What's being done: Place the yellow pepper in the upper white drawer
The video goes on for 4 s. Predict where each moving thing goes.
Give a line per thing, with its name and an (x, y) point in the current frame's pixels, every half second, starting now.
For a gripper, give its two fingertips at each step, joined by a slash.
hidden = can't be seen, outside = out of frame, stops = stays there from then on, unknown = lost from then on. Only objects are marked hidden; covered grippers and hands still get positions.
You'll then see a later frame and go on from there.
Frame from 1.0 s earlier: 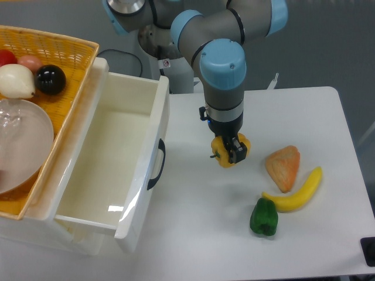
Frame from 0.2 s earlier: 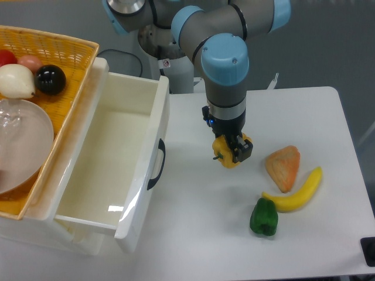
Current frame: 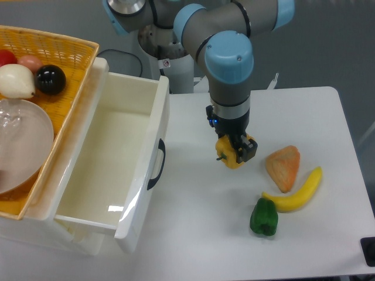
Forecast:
yellow pepper: (233, 151) (232, 148) (209, 139) (171, 131) (134, 122) (126, 122) (123, 124) (125, 132) (131, 151)
gripper: (232, 152)/(230, 150) (237, 150)/(235, 149) (209, 137)/(206, 136) (155, 120)/(151, 119) (129, 124)/(126, 123) (128, 124)/(122, 123) (128, 128)/(115, 124) (139, 128)/(101, 115) (142, 129)/(103, 115)

